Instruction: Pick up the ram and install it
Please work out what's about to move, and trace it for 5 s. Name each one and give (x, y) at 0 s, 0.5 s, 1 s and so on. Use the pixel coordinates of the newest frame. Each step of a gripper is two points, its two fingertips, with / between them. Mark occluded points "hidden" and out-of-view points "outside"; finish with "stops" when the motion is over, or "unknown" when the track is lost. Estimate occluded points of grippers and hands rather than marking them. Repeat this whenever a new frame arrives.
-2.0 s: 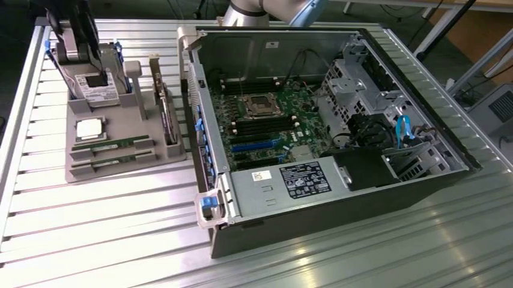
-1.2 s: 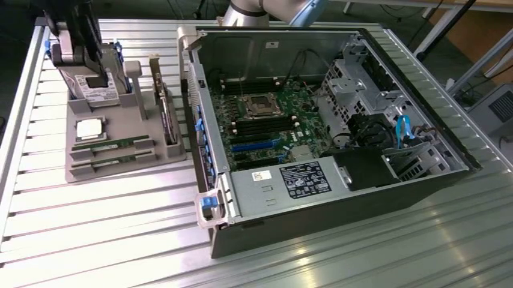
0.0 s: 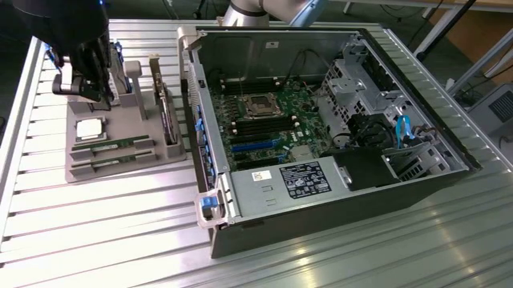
robot gripper: (102, 110)/(103, 102) (107, 125)/(107, 117) (111, 136)/(111, 128) (116, 149)/(115, 141) (117, 155)/(116, 148) (118, 161)/(117, 153) (117, 164)/(115, 156) (116, 162)/(115, 159) (117, 161)/(116, 158) (118, 159)/(118, 156) (118, 157)/(117, 154)

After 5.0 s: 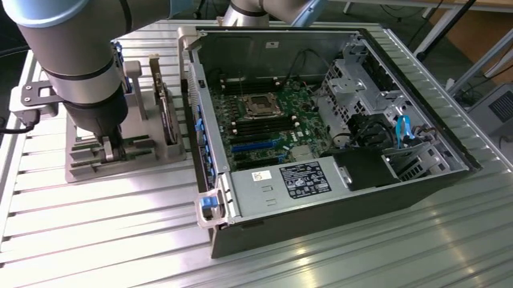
green RAM stick: (111, 158) (108, 150) (104, 144) (100, 139) (99, 135) (97, 130) (93, 123) (88, 115) (81, 100) (78, 88) (93, 78)
robot gripper: (118, 157)/(117, 154) (114, 149)/(114, 147) (111, 143)/(110, 140) (108, 138)/(107, 136) (107, 134)/(106, 132) (105, 130)/(104, 127) (102, 123)/(102, 121) (97, 114)/(97, 111) (91, 99)/(91, 97) (90, 88)/(90, 85) (104, 78)/(104, 75)

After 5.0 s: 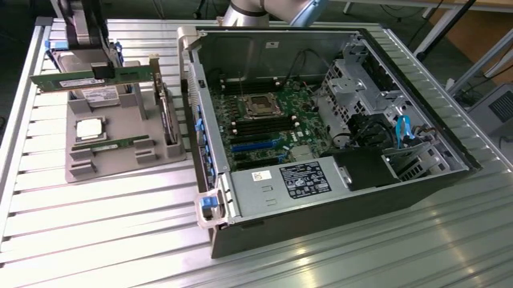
green RAM stick: (93, 78) (122, 77) (150, 76) (175, 75) (202, 73) (229, 72) (256, 70) (285, 69) (312, 69) (333, 68) (348, 68)
robot gripper: (104, 78)/(104, 75) (134, 76)/(134, 74) (162, 75)/(162, 72) (187, 74)/(187, 71) (213, 73)/(213, 70) (239, 71)/(239, 69) (265, 70)/(264, 68) (294, 69)/(293, 66) (321, 69)/(320, 66) (342, 68)/(341, 66) (357, 68)/(356, 66)

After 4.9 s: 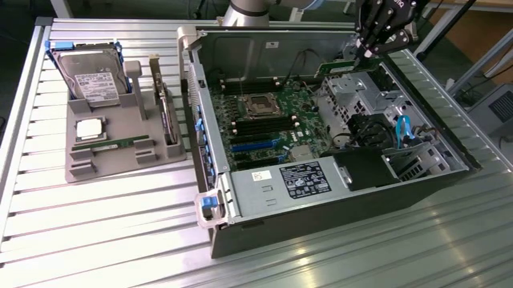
green RAM stick: (349, 68) (347, 68) (346, 69) (341, 70) (333, 73) (325, 76) (317, 80) (308, 85) (296, 96) (285, 106) (279, 112)
robot gripper: (358, 68)/(357, 66) (356, 69)/(355, 66) (355, 69)/(354, 67) (350, 71)/(349, 69) (342, 73)/(341, 71) (334, 76)/(333, 74) (326, 80)/(325, 78) (317, 86)/(316, 84) (304, 96)/(303, 94) (293, 106)/(292, 103) (287, 111)/(286, 109)

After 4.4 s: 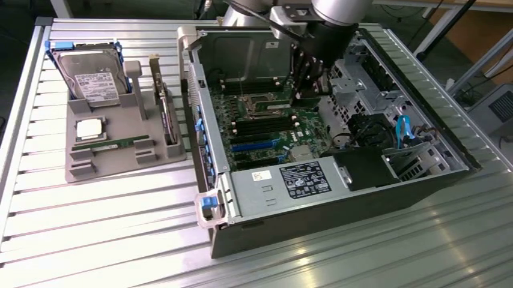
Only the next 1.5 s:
green RAM stick: (286, 105) (280, 110) (274, 116) (268, 122)
robot gripper: (294, 105)/(293, 102) (288, 110)/(287, 108) (282, 116)/(282, 113) (277, 121)/(276, 119)

